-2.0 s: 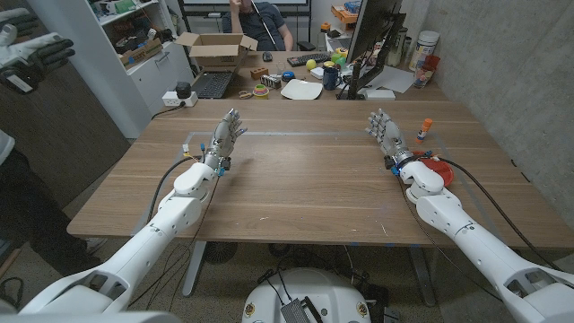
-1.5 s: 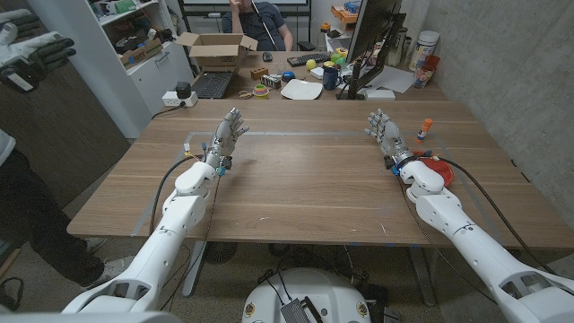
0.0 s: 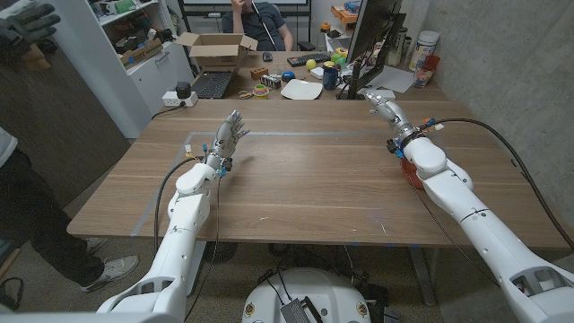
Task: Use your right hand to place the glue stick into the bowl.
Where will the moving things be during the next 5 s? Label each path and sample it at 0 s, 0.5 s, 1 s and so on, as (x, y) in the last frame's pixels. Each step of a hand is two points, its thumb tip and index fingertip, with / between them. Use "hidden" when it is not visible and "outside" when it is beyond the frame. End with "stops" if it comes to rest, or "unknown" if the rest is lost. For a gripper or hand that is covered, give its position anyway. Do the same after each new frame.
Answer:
right robot hand: (370, 111)/(366, 96) (369, 97)/(365, 86) (368, 80)/(373, 73) (371, 74)/(380, 64) (376, 70)/(388, 59) (396, 77)/(400, 60) (405, 83)/(413, 66) (410, 90)/(418, 71) (413, 100)/(423, 81) (416, 109)/(428, 91) (418, 115)/(430, 98)
gloved human hand on the left: (23, 2)/(39, 5) (18, 2)/(36, 2) outside outside outside (27, 9)/(47, 5) (31, 16)/(54, 13) (27, 13)/(47, 20) (25, 13)/(41, 20) (23, 13)/(36, 20) (23, 13)/(35, 20)
gloved human hand on the right: (50, 8)/(60, 18) (43, 2)/(54, 5) (36, 16)/(48, 3) (36, 16)/(54, 0) (60, 18)/(75, 1) (82, 26)/(101, 1) (92, 36)/(113, 12) (99, 48)/(120, 26) (106, 56)/(126, 40) (108, 67)/(129, 53) (110, 75)/(132, 61)

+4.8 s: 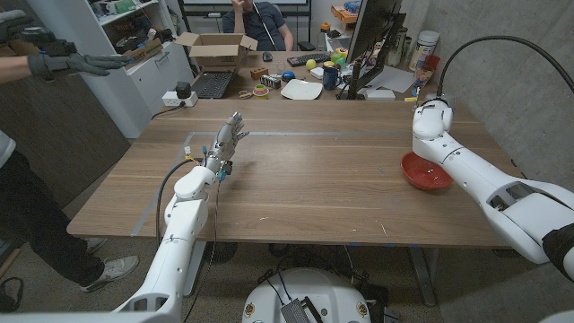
right robot hand: (418, 113)/(430, 96) (419, 117)/(430, 101) (419, 121)/(431, 106) (420, 125)/(431, 110) (421, 127)/(431, 113) (422, 129)/(431, 117) (422, 128)/(431, 119) (423, 127)/(430, 122) (424, 127)/(430, 123) (424, 127)/(430, 123) (423, 122)/(429, 118)
gloved human hand on the right: (109, 73)/(132, 59) (110, 79)/(133, 64) (110, 86)/(134, 69) (110, 92)/(136, 73) (109, 96)/(137, 80) (108, 100)/(137, 88) (106, 100)/(135, 92) (107, 100)/(126, 98) (106, 97)/(125, 96) (102, 89)/(121, 87) (98, 79)/(116, 78)

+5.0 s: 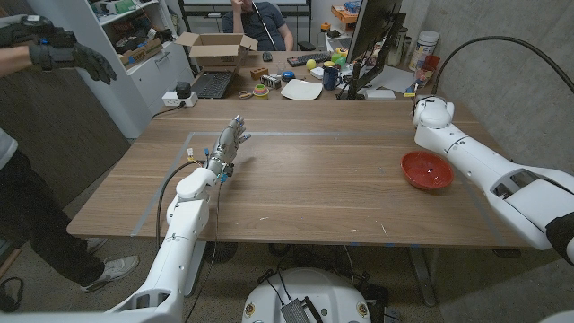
orange and white glue stick: hidden (422, 118) (422, 111) (423, 106) (426, 108) hidden hidden hidden hidden (448, 143) (443, 146)
left robot hand: (250, 135)/(242, 118) (251, 135)/(243, 118) (252, 135)/(244, 117) (253, 135)/(245, 117) (255, 134)/(247, 117) (257, 134)/(250, 117) (260, 134)/(253, 117) stops
right robot hand: (423, 122)/(429, 118) (422, 113)/(428, 109) (422, 107)/(428, 103) (422, 102)/(429, 98) (425, 103)/(432, 100) (431, 109)/(439, 107) (438, 117)/(446, 115) (443, 125)/(451, 123) (446, 132)/(454, 130) (441, 135)/(452, 135) (436, 137)/(447, 139)
gloved human hand on the left: (27, 17)/(41, 23) (25, 18)/(41, 24) (25, 18)/(41, 24) (26, 18)/(42, 24) (32, 18)/(46, 25) (37, 19)/(49, 25) stops
gloved human hand on the right: (98, 79)/(116, 78) (92, 71)/(111, 68) (88, 66)/(106, 64) (81, 65)/(100, 61) (72, 69)/(92, 66) (59, 76)/(79, 74) (43, 83)/(62, 80) (27, 89)/(48, 87) (13, 94)/(35, 91) (7, 95)/(31, 92) (4, 97)/(27, 95)

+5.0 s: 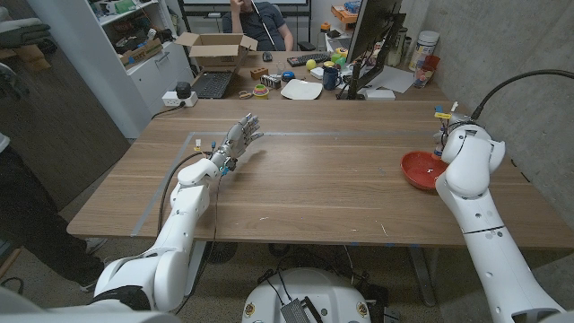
orange and white glue stick: (443, 146) (438, 154) (433, 162) (429, 167) (426, 169) (423, 170) (420, 171) stops
right robot hand: (436, 137)/(447, 139) (430, 146)/(442, 147) (427, 153)/(438, 156) (422, 159)/(436, 162) (419, 163)/(432, 167) (415, 164)/(429, 169) (412, 165)/(426, 171) (409, 167)/(423, 174) stops
gloved human hand on the right: (4, 97)/(27, 95) (3, 100)/(27, 100) (3, 103)/(27, 103) (3, 106)/(25, 105) (3, 107)/(25, 106) (3, 107)/(27, 106) (4, 108)/(30, 107) (7, 108)/(34, 107) (10, 107)/(38, 105) (12, 106)/(41, 103) (13, 105)/(43, 100)

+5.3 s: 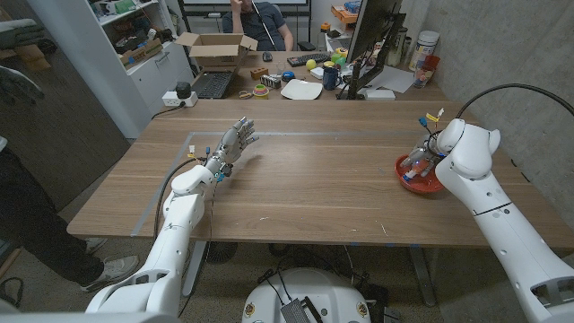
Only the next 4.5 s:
right robot hand: (401, 166)/(420, 173) (400, 161)/(422, 169) (400, 157)/(423, 165) (401, 152)/(424, 161) (401, 147)/(425, 157) (401, 142)/(426, 150) (402, 134)/(426, 140) (404, 126)/(425, 127) (404, 119)/(423, 112) (404, 112)/(422, 97)
gloved human hand on the right: (13, 103)/(44, 96) (13, 100)/(44, 92) (15, 97)/(44, 88) (16, 92)/(43, 83) (14, 87)/(40, 75) (10, 78)/(36, 65) (8, 69)/(32, 57) (5, 61)/(30, 49) (3, 54)/(22, 40) (2, 48)/(14, 31)

